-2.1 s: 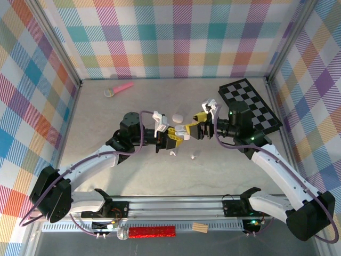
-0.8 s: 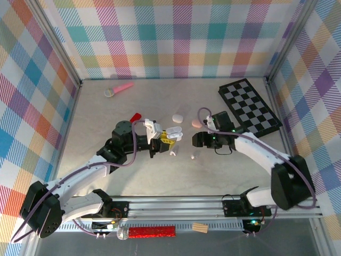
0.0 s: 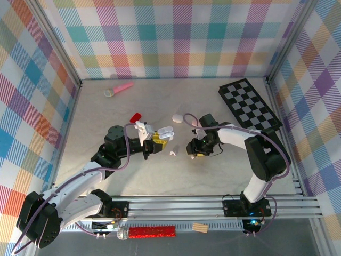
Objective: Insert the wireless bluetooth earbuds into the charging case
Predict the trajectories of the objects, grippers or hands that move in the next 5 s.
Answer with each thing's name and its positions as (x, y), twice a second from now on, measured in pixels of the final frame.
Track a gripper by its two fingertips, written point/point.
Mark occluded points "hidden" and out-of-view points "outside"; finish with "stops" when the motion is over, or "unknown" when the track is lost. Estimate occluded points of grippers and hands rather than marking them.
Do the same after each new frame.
white earbud: (193, 157) (189, 162) (190, 164) (190, 164) (190, 164) (188, 163) (194, 159) (199, 155) (208, 155) (212, 154) (209, 153)
robot's right gripper: (188, 154)/(194, 155) (187, 160)/(191, 160) (186, 166)/(190, 166) (189, 159)/(192, 159) (192, 161)/(194, 162) (190, 161)/(191, 161) (190, 160)/(191, 160) (203, 153)/(203, 153) (217, 151)/(217, 151) (214, 150)/(214, 150) (211, 150)/(211, 150)

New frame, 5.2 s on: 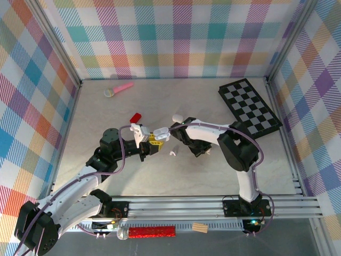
white earbud: (208, 153) (205, 153) (203, 153) (201, 153) (201, 153) (202, 153) (202, 153) (200, 154) (196, 154) (194, 153) (191, 152)
robot's right gripper: (208, 149)/(209, 149) (198, 151)/(204, 148) (198, 150)/(207, 149) (199, 152)/(206, 152) (200, 151)/(207, 152) (201, 147)/(209, 148) (201, 150)/(206, 150) (202, 151)/(204, 151) (194, 149)/(196, 149) (192, 151)/(197, 151) (183, 147)/(192, 147)

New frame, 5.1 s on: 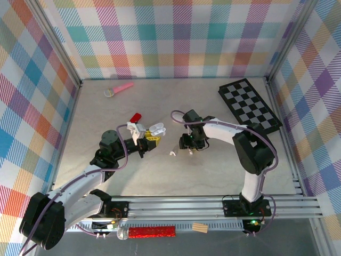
robot's right gripper: (182, 148)/(191, 148) (175, 151)/(183, 150) (186, 145)/(194, 147) (184, 149)/(192, 152) (187, 144)/(194, 147) (187, 151)/(192, 154) (189, 150)/(191, 151) (190, 154)/(196, 153) (189, 147)/(198, 148) (190, 152)/(195, 153) (192, 152)/(195, 153)

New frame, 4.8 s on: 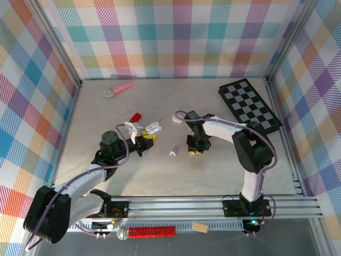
white earbud charging case: (153, 129) (154, 129) (163, 127) (170, 128) (177, 129) stops
white earbud: (192, 154) (194, 152) hidden hidden (183, 132) (183, 132) (183, 133) (183, 133) hidden hidden (180, 128)
robot's left gripper: (154, 133)/(156, 136) (155, 134)/(156, 136) (163, 133)/(165, 135) (176, 134)/(178, 136) (177, 134)/(178, 137) (176, 133)/(178, 136) (175, 132)/(177, 134) (175, 132)/(177, 134) (175, 132)/(177, 134) (175, 131)/(177, 133) (174, 134)/(175, 137)
robot's right gripper: (192, 152)/(195, 153) (194, 149)/(198, 149) (195, 129)/(198, 129) (193, 121)/(196, 121) (184, 120)/(187, 119) (181, 123)/(183, 122) (179, 122)/(182, 121) (181, 121)/(184, 120) (179, 124)/(184, 122) (180, 122)/(189, 120) (186, 122)/(191, 121)

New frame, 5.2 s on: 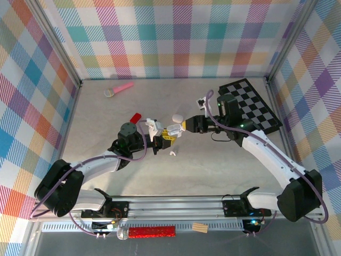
white earbud charging case: (174, 130) (174, 130) (174, 130) (174, 130) (173, 129) (160, 120) (150, 114) (147, 117) (148, 119) stops
white earbud: (180, 128) (178, 130) (177, 132) (176, 133) (176, 132) (164, 121) (154, 115) (152, 117) (153, 119) stops
robot's left gripper: (174, 135)/(175, 137) (174, 134)/(175, 137) (174, 134)/(175, 137) (174, 135)/(175, 137) (173, 134)/(174, 136) (162, 125)/(164, 127) (150, 117)/(153, 120) (149, 122)/(151, 125) stops
robot's right gripper: (183, 125)/(187, 124) (181, 128)/(185, 127) (180, 129)/(183, 129) (177, 130)/(180, 130) (173, 130)/(178, 130) (180, 128)/(186, 126) (172, 143)/(178, 143) (170, 148)/(175, 148) (169, 152)/(173, 152) (171, 154)/(173, 153) (173, 153)/(175, 153)

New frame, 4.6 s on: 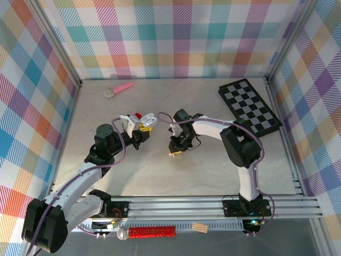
white earbud charging case: (149, 119) (149, 120) (151, 120) (152, 120) (152, 119) (152, 119) (152, 119) (152, 118) (162, 126) (171, 132) (172, 131)
white earbud: (153, 120) (153, 121) (155, 121) (156, 121) (156, 119) (156, 119) (156, 119) (156, 119) (166, 126) (174, 132) hidden
white earbud: (172, 155) (175, 154) (176, 146) (179, 157) (177, 158) (177, 158) (177, 158) (178, 156) (178, 142) (178, 131) hidden
robot's left gripper: (149, 125)/(151, 127) (149, 125)/(152, 127) (152, 125)/(154, 127) (153, 125)/(155, 127) (153, 124)/(155, 126) (153, 124)/(155, 126) (153, 124)/(155, 126) (153, 124)/(155, 126) (161, 132)/(163, 135) (171, 135)/(172, 138) (172, 136)/(174, 139)
robot's right gripper: (171, 153)/(173, 153) (174, 152)/(176, 152) (176, 144)/(178, 144) (179, 155)/(182, 155) (176, 152)/(182, 151) (175, 156)/(180, 156) (176, 157)/(179, 157) (179, 153)/(182, 153) (182, 135)/(185, 134) (177, 126)/(180, 125) (172, 131)/(175, 130)

